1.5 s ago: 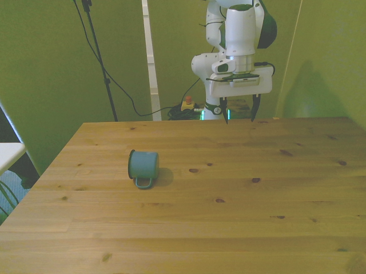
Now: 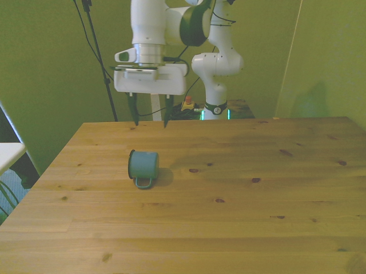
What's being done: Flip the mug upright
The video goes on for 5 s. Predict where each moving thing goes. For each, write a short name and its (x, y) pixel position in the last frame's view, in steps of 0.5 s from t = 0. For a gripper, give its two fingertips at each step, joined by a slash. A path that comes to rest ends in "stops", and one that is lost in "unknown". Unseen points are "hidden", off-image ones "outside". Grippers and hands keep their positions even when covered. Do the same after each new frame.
teal enamel mug: (144, 167) (144, 167) (144, 167) (144, 167) (144, 167) (144, 167) (145, 167) (150, 167) (158, 167) (164, 164) (165, 157)
gripper: (137, 124)/(163, 126) (116, 137)/(143, 136) (120, 161)/(143, 150) (130, 158)/(151, 144) (133, 162)/(149, 145) (145, 165)/(157, 145) (155, 164)/(165, 143) (158, 163)/(169, 141) (164, 159)/(170, 146) (168, 151)/(169, 148) (171, 144)/(171, 144)

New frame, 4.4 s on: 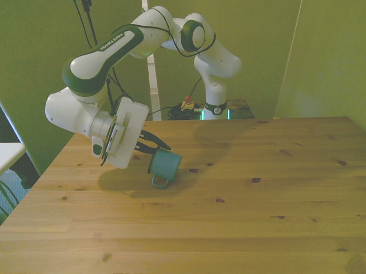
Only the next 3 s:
teal enamel mug: (164, 166) (164, 157) (170, 155) (169, 161) (170, 167) (171, 170) (170, 171)
gripper: (167, 153)/(169, 149) (169, 145)/(169, 145) (182, 146)/(182, 146) (185, 159)/(185, 159) (184, 165)/(184, 165) (185, 167)/(185, 167) (173, 163)/(182, 162)

